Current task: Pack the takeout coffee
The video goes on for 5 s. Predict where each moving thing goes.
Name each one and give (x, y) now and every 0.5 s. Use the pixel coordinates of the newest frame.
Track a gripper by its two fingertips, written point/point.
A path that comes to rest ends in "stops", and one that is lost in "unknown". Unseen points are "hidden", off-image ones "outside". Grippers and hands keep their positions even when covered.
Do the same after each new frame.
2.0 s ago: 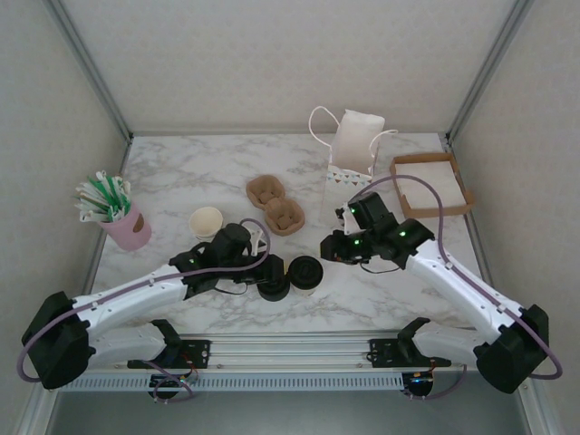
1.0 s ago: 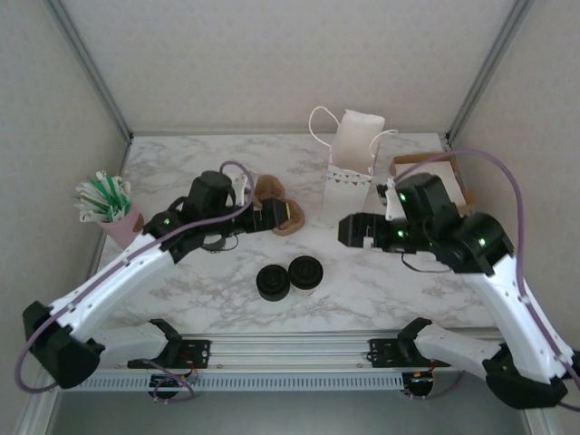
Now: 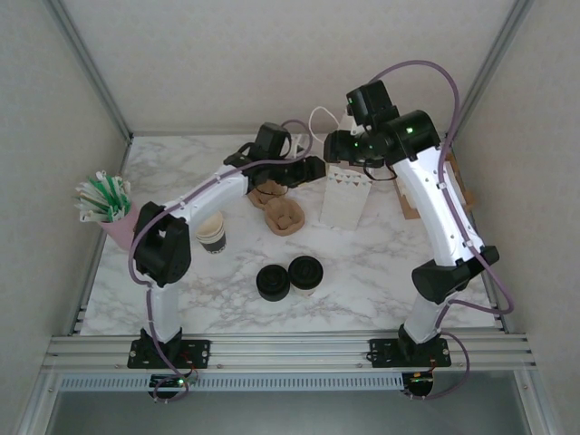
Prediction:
white patterned paper bag: (352, 170) (355, 173) (358, 176) (361, 179) (362, 180) (365, 193) (372, 204) (374, 209) stops
robot's left gripper: (314, 178)/(327, 174) (330, 199)/(343, 195) (295, 193)/(311, 188) (289, 195)/(304, 190) (289, 195)/(304, 190) (289, 194)/(305, 189) (310, 203)/(324, 200) (322, 204)/(335, 200) (331, 196)/(343, 192) (315, 193)/(332, 188) (251, 164)/(274, 153)
robot's right gripper: (333, 153)/(358, 156) (346, 157)/(361, 156) (349, 167)/(359, 165) (346, 172)/(354, 171) (357, 174)/(357, 174) (374, 192)/(374, 192) (383, 212)/(383, 212) (373, 218)/(383, 216) (367, 215)/(395, 210) (333, 220)/(358, 213) (283, 223)/(307, 210)

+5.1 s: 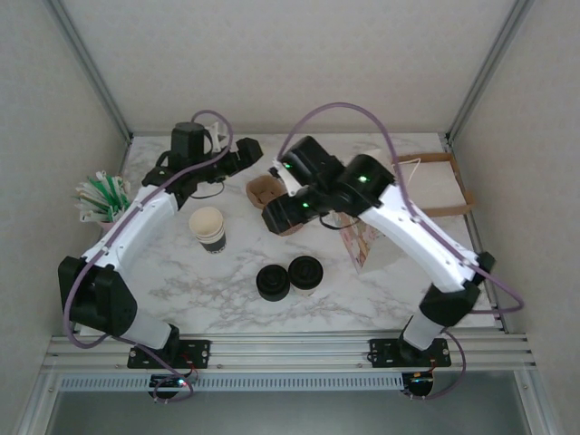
robot's left gripper: (239, 164)/(261, 151) (222, 166)/(240, 151) (225, 171)/(235, 163) (225, 186)/(235, 178) (225, 185)/(234, 177) (225, 186)/(234, 178) (225, 187)/(234, 178) (225, 189)/(235, 182) (227, 190)/(235, 183) (230, 190)/(237, 184) (241, 195)/(246, 190)
robot's right gripper: (272, 220)/(297, 207) (253, 213)/(276, 202) (263, 201)/(280, 196) (268, 206)/(281, 201) (269, 205)/(282, 200) (272, 202)/(285, 197) (270, 204)/(282, 199) (272, 202)/(279, 199) stops

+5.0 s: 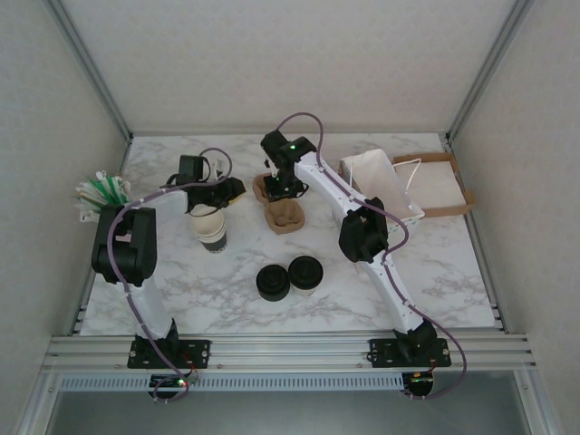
brown pulp cup carrier: (278, 203) (277, 202) (276, 200) (275, 194) (275, 180) (275, 167) (280, 159) (344, 147) (382, 152) (380, 161) (379, 169)
robot's left gripper: (241, 195)/(246, 190) (247, 199)/(252, 195) (248, 200)/(252, 195) (248, 200)/(253, 195) (246, 186)/(252, 179) (238, 171)/(250, 159) (240, 171)/(256, 156) (263, 164)/(282, 153) (306, 176)/(320, 174) (333, 191)/(339, 190) (334, 190)/(334, 190)
robot's right gripper: (275, 200)/(282, 198) (273, 199)/(279, 198) (273, 200)/(279, 199) (272, 194)/(278, 193) (274, 182)/(280, 181) (271, 166)/(278, 165) (278, 158)/(285, 157) (339, 148)/(349, 146) (377, 153)/(389, 152) (372, 160)/(383, 159) (373, 167)/(384, 166)

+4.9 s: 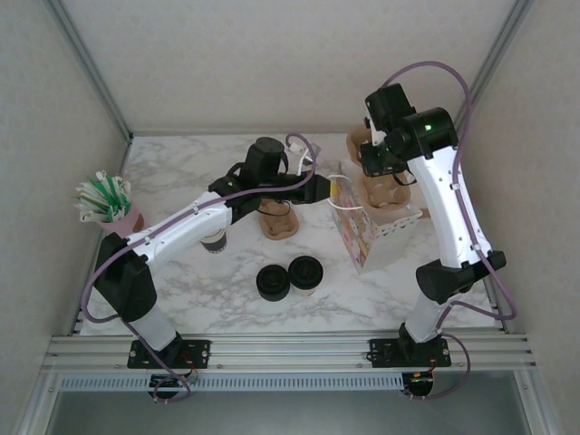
brown pulp cup carrier: (380, 168) (378, 173) (378, 181) (379, 187) (378, 185) (373, 180) (371, 174) (372, 172) (373, 174) (375, 180) (377, 188)
robot's right gripper: (373, 166)/(384, 165) (372, 172)/(381, 170) (372, 180)/(381, 178) (374, 185)/(383, 183) (372, 186)/(381, 184) (368, 179)/(377, 177) (367, 172)/(376, 170) (367, 170)/(375, 168) (369, 166)/(377, 164) (372, 179)/(380, 178) (371, 189)/(379, 187)

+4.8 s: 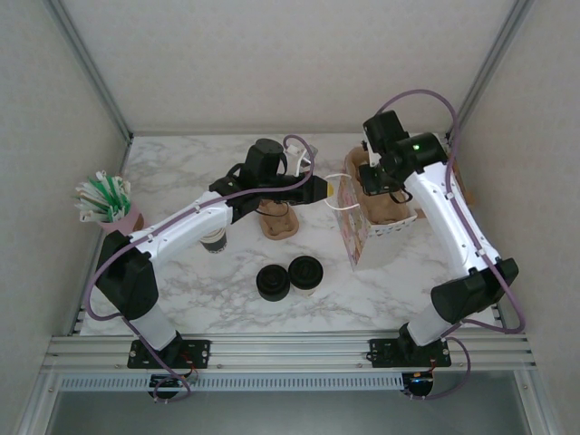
white patterned paper bag: (374, 207) (375, 208) (376, 210) (376, 211) (374, 210) (372, 211) (363, 205) (356, 198) stops
brown pulp cup carrier: (377, 186) (377, 191) (378, 197) (378, 203) (375, 211) (372, 219) (363, 217) (355, 212) stops
robot's left gripper: (331, 191)/(332, 191) (331, 194)/(331, 194) (330, 194)/(331, 194) (330, 195)/(330, 195) (326, 196)/(327, 196) (325, 195)/(325, 195) (311, 177)/(312, 177) (307, 180)/(307, 180) (306, 179)/(306, 179) (303, 176)/(304, 175) (299, 172)/(304, 169)
robot's right gripper: (372, 186)/(380, 184) (372, 192)/(380, 191) (373, 201)/(381, 200) (368, 206)/(375, 205) (364, 217)/(371, 216) (362, 227)/(369, 227) (350, 215)/(356, 214) (344, 219)/(351, 219) (341, 220)/(354, 219) (340, 212)/(357, 211) (341, 200)/(361, 199)

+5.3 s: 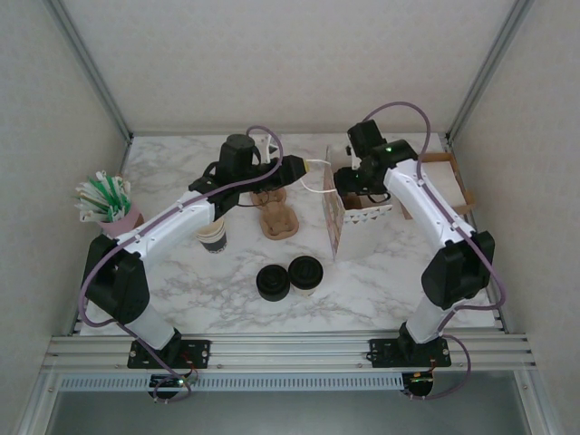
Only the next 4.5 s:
robot's left gripper: (297, 172)/(307, 167) (292, 163)/(311, 155) (280, 154)/(300, 148) (270, 184)/(290, 178) (254, 217)/(272, 209) (260, 222)/(281, 213) (264, 226)/(287, 219) (258, 225)/(280, 220) (245, 220)/(264, 212) (240, 224)/(259, 216)
robot's right gripper: (342, 190)/(365, 188) (343, 175)/(377, 174) (359, 169)/(396, 167) (381, 207)/(418, 208) (383, 250)/(417, 255) (375, 263)/(407, 274) (354, 259)/(380, 267) (337, 262)/(368, 265) (311, 265)/(346, 261) (292, 263)/(326, 259)

